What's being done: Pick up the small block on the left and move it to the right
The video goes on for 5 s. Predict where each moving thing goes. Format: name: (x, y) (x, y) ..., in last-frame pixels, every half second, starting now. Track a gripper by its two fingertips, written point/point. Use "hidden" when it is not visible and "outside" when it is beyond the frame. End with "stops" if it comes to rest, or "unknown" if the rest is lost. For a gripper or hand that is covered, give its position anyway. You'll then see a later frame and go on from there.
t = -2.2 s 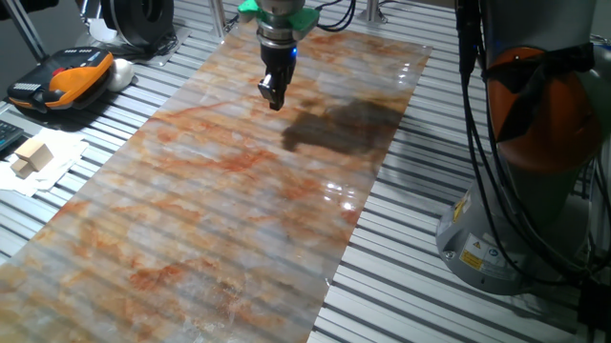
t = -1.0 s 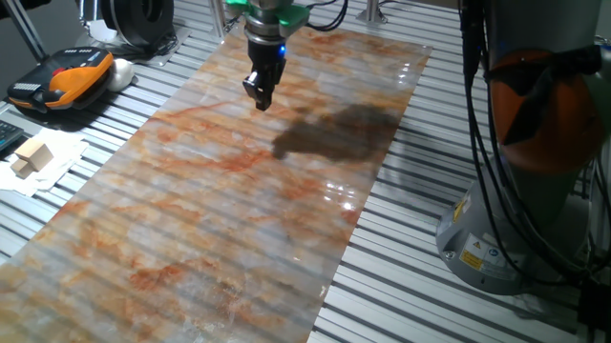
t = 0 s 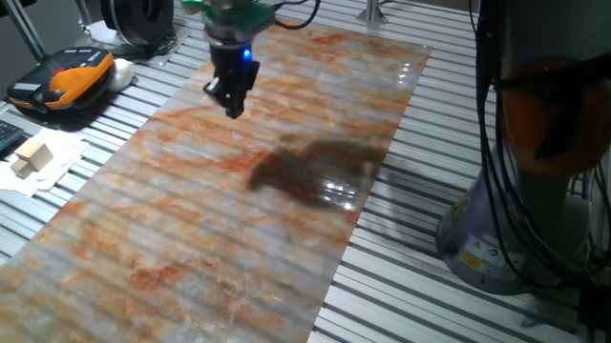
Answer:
small wooden block: hidden hidden (213, 152) (211, 157) (205, 167) (202, 176) (202, 186) (202, 197) (203, 204) (203, 207) (204, 209)
gripper: (233, 113)/(239, 109) (221, 130)/(228, 126) (210, 149)/(218, 144) (205, 160)/(213, 156) (201, 171)/(209, 166) (198, 176)/(206, 171) (198, 185)/(205, 179) (198, 198)/(205, 192) (198, 205)/(205, 199) stops

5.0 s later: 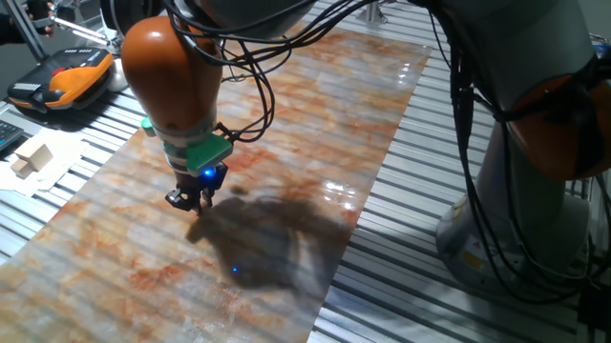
gripper: (198, 207)/(206, 202) (196, 209)/(208, 201) (195, 205)/(207, 198) (200, 196)/(203, 194) (204, 170)/(204, 170) (210, 135)/(210, 135) (221, 112)/(221, 112) (232, 103)/(232, 103) (239, 99)/(239, 99) stops

